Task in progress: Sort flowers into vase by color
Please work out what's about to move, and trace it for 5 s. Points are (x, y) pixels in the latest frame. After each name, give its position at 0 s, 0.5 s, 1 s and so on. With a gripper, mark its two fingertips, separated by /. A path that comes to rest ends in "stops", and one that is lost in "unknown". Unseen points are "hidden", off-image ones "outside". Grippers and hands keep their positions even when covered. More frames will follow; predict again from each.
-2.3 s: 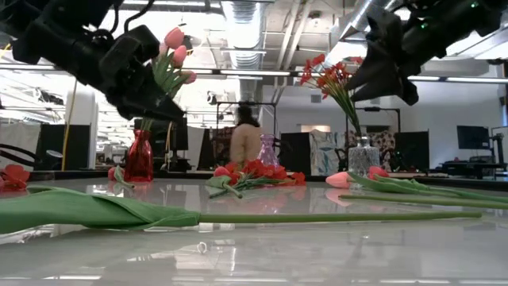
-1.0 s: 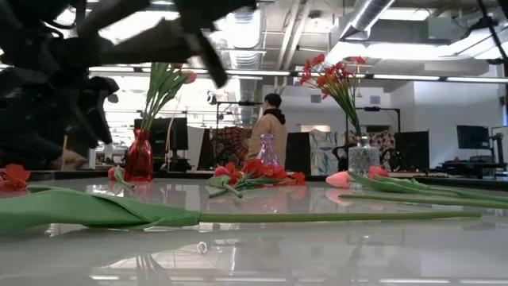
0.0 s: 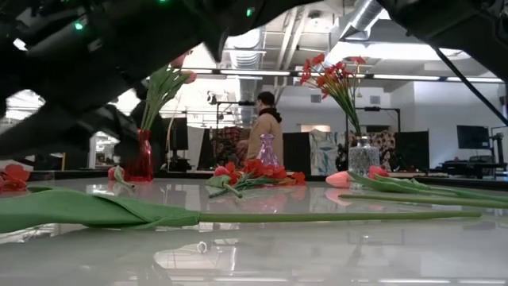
bunch of small red flowers: (258, 176) (258, 176) (258, 176) (258, 176) (258, 176) (258, 176) (258, 176) (256, 159) (252, 132) (259, 102) (310, 65)
robot's left gripper: (122, 90)/(113, 87) (122, 90)/(113, 87) (128, 86)/(122, 83) (129, 86)/(123, 84) (125, 88)/(118, 85) (119, 93)/(111, 91) (119, 93)/(110, 91) (118, 94)/(109, 92) (117, 95)/(109, 93) (117, 95)/(109, 93) (124, 89)/(117, 86)
robot's right gripper: outside (151, 101)/(170, 107) (240, 138)/(251, 135) (247, 155)/(260, 152) (237, 149)/(251, 149) (231, 156)/(256, 156) (237, 171)/(262, 169) (239, 191)/(258, 189) (271, 176)/(273, 175) (271, 73)/(273, 74) outside

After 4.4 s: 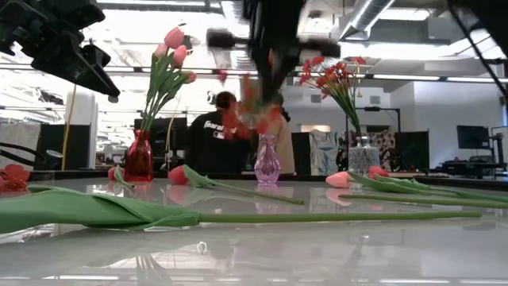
bunch of small red flowers: (248, 110) (300, 73) (352, 36) (393, 12) (392, 38) (391, 64) (394, 22) (428, 46) (373, 66) stops
robot's left gripper: (117, 95)/(109, 93) (120, 93)/(111, 91) (165, 54)/(162, 49) (204, 95)/(205, 91) (225, 90)/(226, 85) (226, 91)/(227, 86) (224, 95)/(224, 91) (222, 101)/(221, 98) (222, 101)/(222, 98) (219, 108)/(218, 105) (219, 106)/(219, 102)
robot's right gripper: (271, 101)/(273, 101) outside outside (411, 20)/(412, 22) (420, 40)/(421, 42) (420, 57)/(420, 58) (411, 30)/(412, 31) (434, 52)/(435, 53) (375, 84)/(376, 85) (365, 77)/(366, 77) (386, 75)/(386, 76)

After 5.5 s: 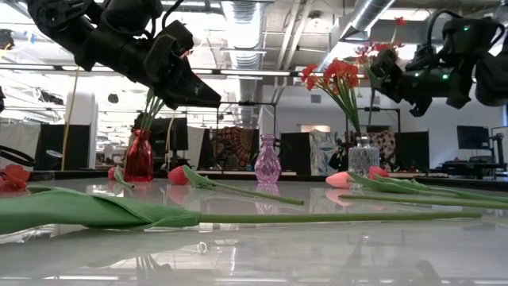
bunch of small red flowers: (373, 67) (364, 72) (354, 77) (348, 84) (344, 89) (344, 90) (344, 91) (341, 91) (342, 89) (344, 90) (348, 90)
robot's left gripper: (219, 106)/(220, 102) (219, 107)/(220, 102) (219, 108)/(219, 104) (219, 108)/(219, 104) (219, 108)/(219, 104) (219, 108)/(219, 104) (218, 109)/(219, 105) (218, 109)/(219, 105) (218, 108)/(219, 104) (218, 108)/(218, 103) (213, 116)/(212, 112)
robot's right gripper: (373, 85)/(374, 86) (364, 93)/(365, 94) (358, 96)/(359, 97) (353, 108)/(354, 109) (350, 116)/(351, 116) (350, 117)/(351, 118) (348, 114)/(354, 115) (348, 96)/(357, 97) (350, 99)/(358, 98) (373, 97)/(380, 96) (393, 79)/(398, 80)

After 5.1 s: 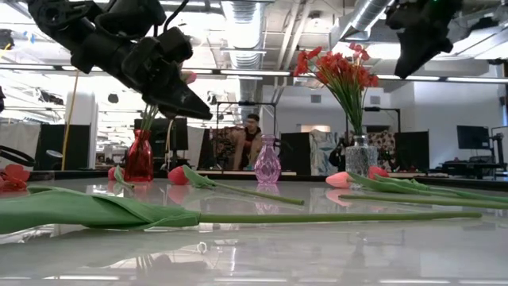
bunch of red flowers: (11, 179) (11, 179) (11, 179) (11, 179) (11, 179) (11, 179) (11, 179) (36, 156) (97, 101) (158, 45) (194, 11)
robot's left gripper: (211, 117)/(209, 112) (162, 105)/(158, 98) (19, 101)/(30, 92) outside outside outside outside outside outside (50, 94)/(51, 94) (200, 17)/(200, 17)
robot's right gripper: (396, 76)/(402, 78) (392, 66)/(395, 72) (373, 69)/(367, 76) (413, 67)/(396, 75) (420, 61)/(400, 69) (419, 61)/(399, 69) (419, 61)/(399, 69) (418, 61)/(398, 69) (418, 61)/(399, 69) (415, 56)/(396, 66) outside

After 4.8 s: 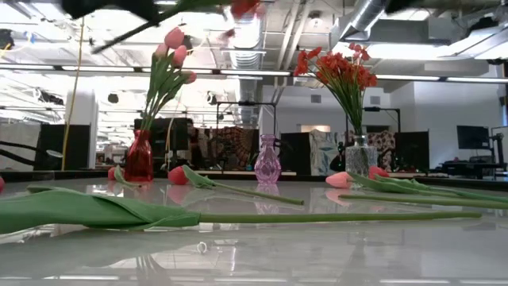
bunch of red flowers: (194, 11) hidden hidden hidden (338, 16) (335, 22) (366, 19) (392, 24) (397, 33) (396, 39) (390, 44)
robot's left gripper: (158, 25)/(158, 25) outside outside outside (344, 1)/(344, 1) (340, 13)/(340, 12) (311, 36)/(319, 26) (295, 34)/(303, 26) stops
robot's right gripper: (405, 4)/(388, 15) outside outside outside outside outside outside (386, 46)/(387, 47) (389, 57)/(391, 58) (379, 70)/(380, 71) (372, 73)/(374, 74)

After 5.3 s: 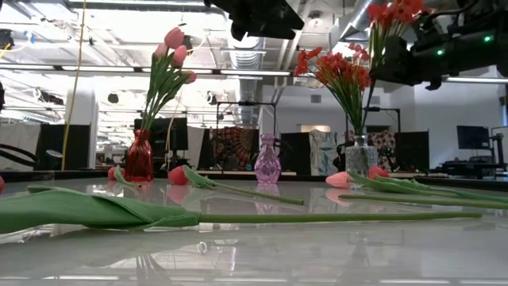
bunch of red flowers: (387, 47) (378, 59) (366, 78) (365, 81) (362, 83) stops
robot's left gripper: (294, 36)/(302, 28) (294, 38)/(301, 30) (293, 38)/(301, 30) (294, 37)/(301, 28) (293, 38)/(300, 30) (290, 42)/(297, 34) (289, 43)/(296, 36) (268, 51)/(273, 45) (234, 83)/(225, 76) (202, 57)/(190, 42) (162, 60)/(152, 42)
robot's right gripper: (371, 74)/(372, 75) (366, 89)/(368, 89) (362, 113)/(364, 113) (361, 119)/(364, 119) (351, 108)/(361, 108) (353, 113)/(363, 108) (375, 111)/(379, 112) (389, 94)/(389, 105) (439, 94)/(437, 115) (421, 165)/(426, 168) (381, 163)/(392, 162)

